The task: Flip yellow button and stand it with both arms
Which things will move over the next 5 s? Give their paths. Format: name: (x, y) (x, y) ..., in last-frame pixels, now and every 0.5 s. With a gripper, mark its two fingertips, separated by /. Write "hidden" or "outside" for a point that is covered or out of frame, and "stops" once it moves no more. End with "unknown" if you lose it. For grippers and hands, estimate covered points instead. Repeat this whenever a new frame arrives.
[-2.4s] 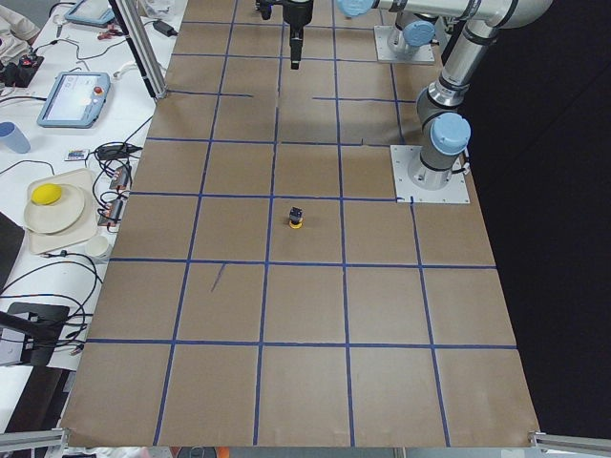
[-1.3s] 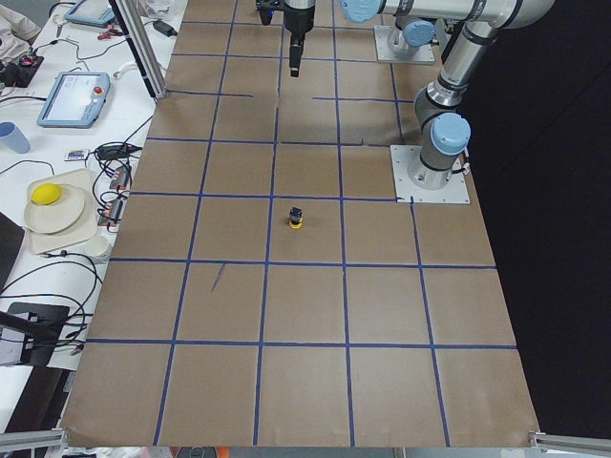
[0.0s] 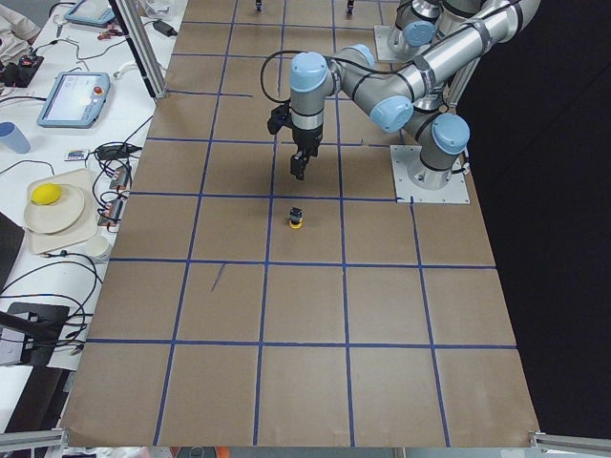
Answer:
robot's left gripper: (302, 179)/(314, 157) (300, 197)/(313, 175) (292, 213)/(304, 190) (296, 221)/(307, 199) (295, 224)/(306, 202) (293, 227)/(303, 205) (289, 228)/(298, 207) (292, 226)/(300, 206) (297, 222)/(300, 214) (296, 212)/(299, 204) (284, 171)/(287, 163)

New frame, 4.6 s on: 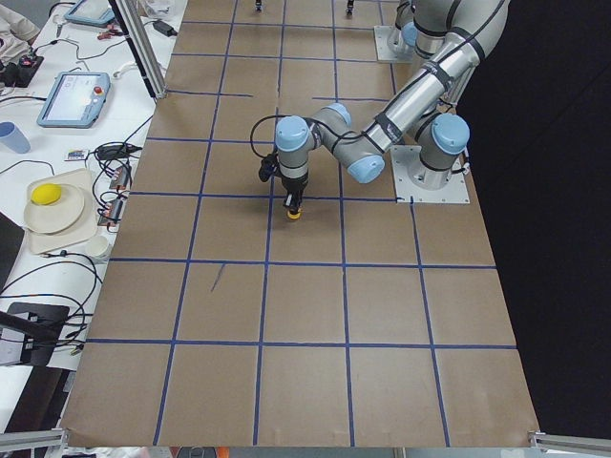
robot's left gripper: (295, 209)/(298, 201) (283, 162)/(286, 154) (292, 101)/(294, 92) (306, 45)/(307, 34) outside outside outside stops

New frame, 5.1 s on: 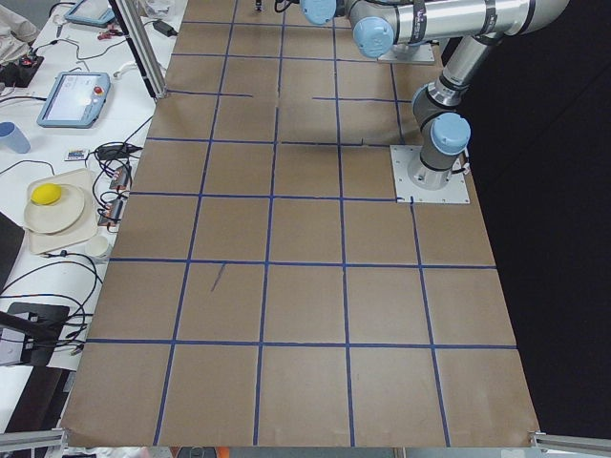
robot's left gripper: outside outside outside outside (306, 10)/outside (297, 50)/(295, 20) (292, 73)/(292, 49) (292, 65)/(290, 44) (286, 68)/(282, 47) (287, 72)/(284, 53) (291, 73)/(287, 56)
robot's right gripper: outside outside outside outside outside outside outside outside outside outside (298, 1)/outside

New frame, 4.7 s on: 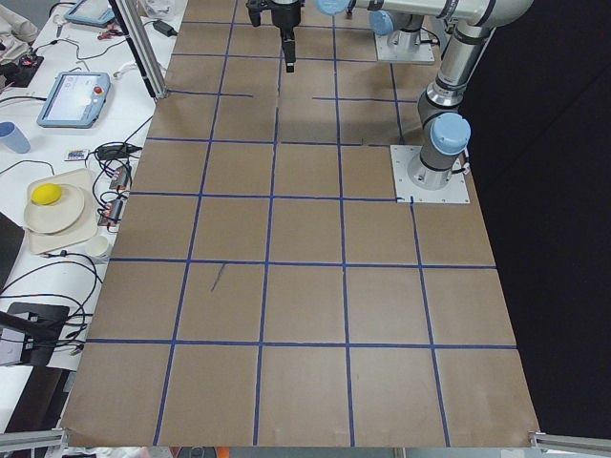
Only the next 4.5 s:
robot's left gripper: (290, 73)/(286, 56) (291, 72)/(287, 54) (290, 70)/(286, 51) (289, 69)/(285, 49) (289, 67)/(285, 47) (289, 66)/(285, 45) (292, 67)/(288, 47) stops
robot's right gripper: outside (299, 2)/outside (300, 3)/outside (302, 3)/outside outside outside outside outside outside outside

